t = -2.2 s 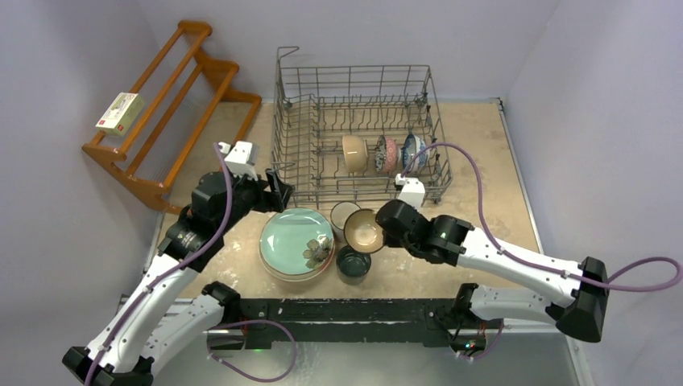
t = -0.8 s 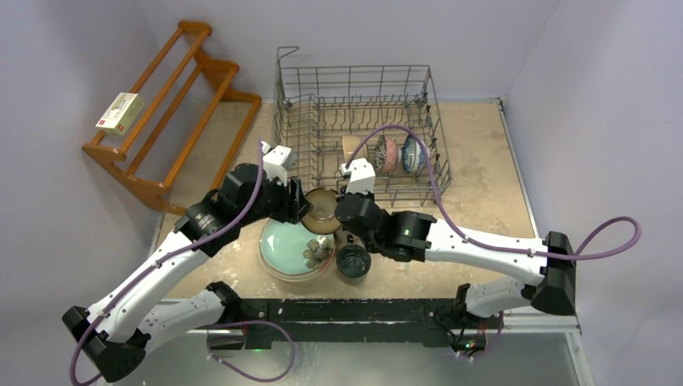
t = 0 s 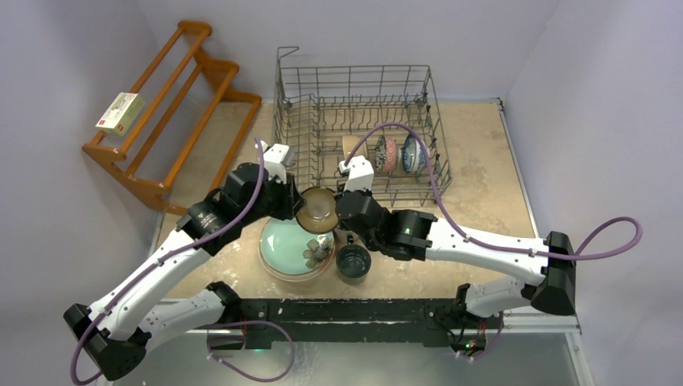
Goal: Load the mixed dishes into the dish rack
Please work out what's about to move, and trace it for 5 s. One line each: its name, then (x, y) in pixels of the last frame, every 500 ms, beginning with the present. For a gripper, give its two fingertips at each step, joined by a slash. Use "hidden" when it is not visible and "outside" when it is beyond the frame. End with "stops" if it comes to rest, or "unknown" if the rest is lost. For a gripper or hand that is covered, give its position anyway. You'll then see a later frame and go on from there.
brown bowl with tan interior: (318, 210) (317, 211) (318, 210) (323, 203) (327, 200) (328, 200) (328, 200) (328, 201) (327, 166) (324, 132) hidden
robot's left gripper: (300, 199)/(305, 201) (300, 200)/(304, 201) (298, 203)/(301, 204) (304, 194)/(307, 194) (317, 193)/(318, 193) (318, 192)/(320, 193) (318, 192)/(320, 192) (316, 190)/(321, 193) (287, 174)/(307, 180) (262, 181)/(292, 186) (256, 188)/(286, 193)
robot's right gripper: (339, 201)/(339, 201) (336, 199)/(339, 198) (329, 198)/(354, 193) (336, 202)/(361, 195) (332, 204)/(352, 200) (337, 204)/(351, 201) (338, 204)/(349, 202) (337, 204)/(348, 202) (332, 176)/(351, 174) (316, 139)/(342, 134) (314, 135)/(338, 128)

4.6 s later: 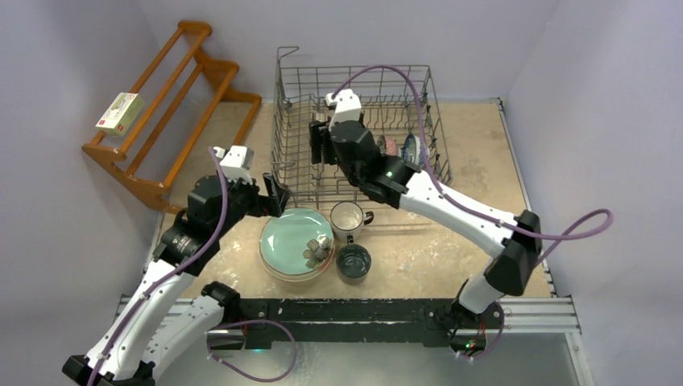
brown bowl with tan interior: (322, 130) hidden hidden hidden hidden (329, 157) stops
robot's right gripper: (314, 138)/(340, 132) (312, 136)/(335, 128) (313, 149)/(334, 140) (315, 147)/(336, 140) (314, 147)/(335, 140) (314, 157)/(333, 148) (313, 157)/(333, 150) (312, 156)/(337, 148) (315, 146)/(341, 139) (319, 128)/(349, 123) (340, 148)/(367, 143)

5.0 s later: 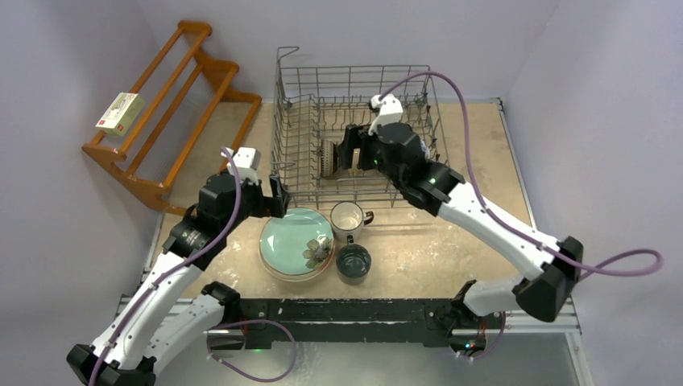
white mug with black handle: (348, 220) (348, 220) (348, 220) hidden hidden hidden hidden (382, 245) stops
robot's left gripper: (258, 189)/(290, 194) (254, 212)/(284, 208) (259, 237)/(286, 227) (263, 235)/(289, 225) (264, 233)/(291, 224) stops
robot's right gripper: (339, 146)/(366, 141) (345, 186)/(363, 178) (336, 223)/(350, 213) (333, 232)/(344, 225) (332, 227)/(339, 222) (341, 225)/(341, 225) (364, 238)/(364, 238) (368, 244)/(380, 241) (358, 236)/(380, 230) (354, 247)/(376, 237) (357, 254)/(372, 245)

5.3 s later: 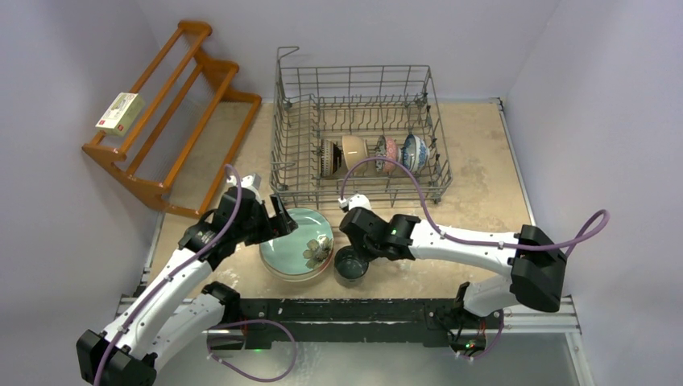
white mug with black handle: (382, 245) (390, 248) (409, 246) (418, 239) (419, 230) stops
dark gray mug: (351, 265) (356, 258) (376, 246) (386, 234) (386, 224) stops
robot's left gripper: (270, 232)/(296, 225) (270, 232)/(296, 225) (270, 233)/(296, 225) (271, 232)/(296, 225) (271, 232)/(296, 224) (270, 232)/(296, 224) (259, 236)/(285, 226) (253, 237)/(273, 228) (257, 244)/(273, 237) (267, 245)/(275, 241) (271, 243)/(277, 241)
robot's right gripper: (360, 252)/(369, 247) (366, 251)/(369, 250) (403, 239)/(406, 239) (404, 226)/(408, 226) (395, 219)/(409, 220) (398, 207)/(415, 208) (384, 188)/(401, 186) (350, 206)/(363, 201) (334, 221)/(347, 216) (325, 225)/(336, 221) (322, 224)/(333, 221)

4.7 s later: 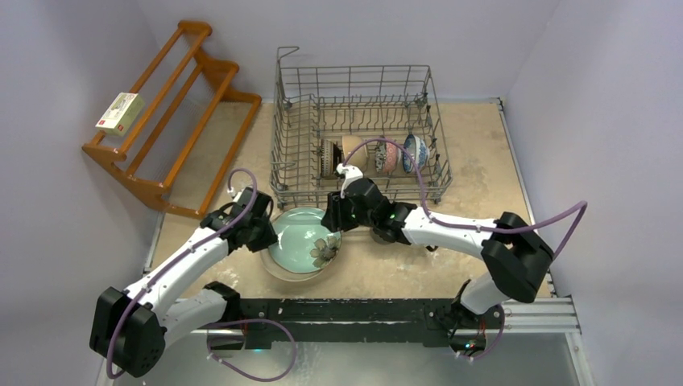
mint green flower plate: (303, 240) (305, 240) (305, 240) (305, 240) (306, 239) (316, 238) (321, 239) (331, 241) (338, 239) stops
robot's left gripper: (269, 244)/(276, 241) (271, 243)/(277, 241) (271, 243)/(277, 240) (272, 243)/(277, 241) (273, 242)/(278, 240) (281, 245)/(285, 244) (275, 230)/(291, 225) (284, 226)/(305, 226) (301, 231)/(316, 235) (316, 239)/(320, 241) (319, 239)/(320, 240)
robot's right gripper: (322, 223)/(333, 219) (323, 234)/(335, 230) (339, 245)/(353, 245) (327, 243)/(339, 244) (333, 243)/(336, 244) (343, 239)/(343, 239) (350, 237)/(350, 237) (362, 238)/(362, 238) (372, 236)/(372, 236) stops

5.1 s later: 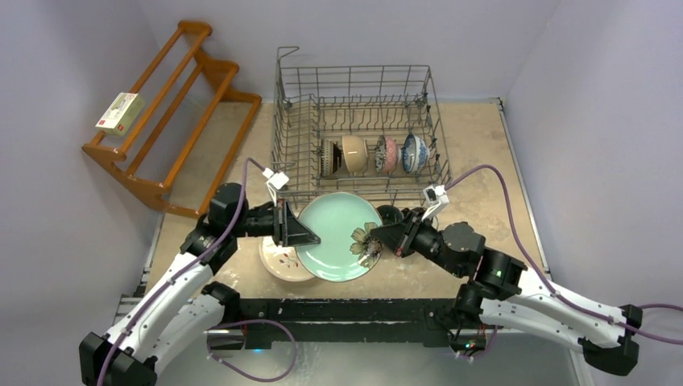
mint green flower plate: (339, 236) (339, 229) (339, 224) (339, 219) (339, 215) (339, 192) (341, 157) (372, 125) (403, 92) (424, 73) (424, 80)
robot's left gripper: (319, 238)/(320, 239) (319, 231)/(319, 232) (319, 221)/(320, 222) (318, 221)/(319, 223) (316, 212)/(321, 218) (300, 197)/(316, 203) (287, 188)/(310, 194) (285, 192)/(308, 200) stops
robot's right gripper: (371, 230)/(372, 230) (355, 227)/(366, 223) (354, 229)/(361, 225) (358, 227)/(359, 227) (359, 225)/(360, 224) (359, 200)/(361, 200) (358, 161)/(361, 161) (386, 121)/(389, 121) (417, 94)/(420, 94) (439, 89)/(441, 89) (436, 87)/(439, 87)

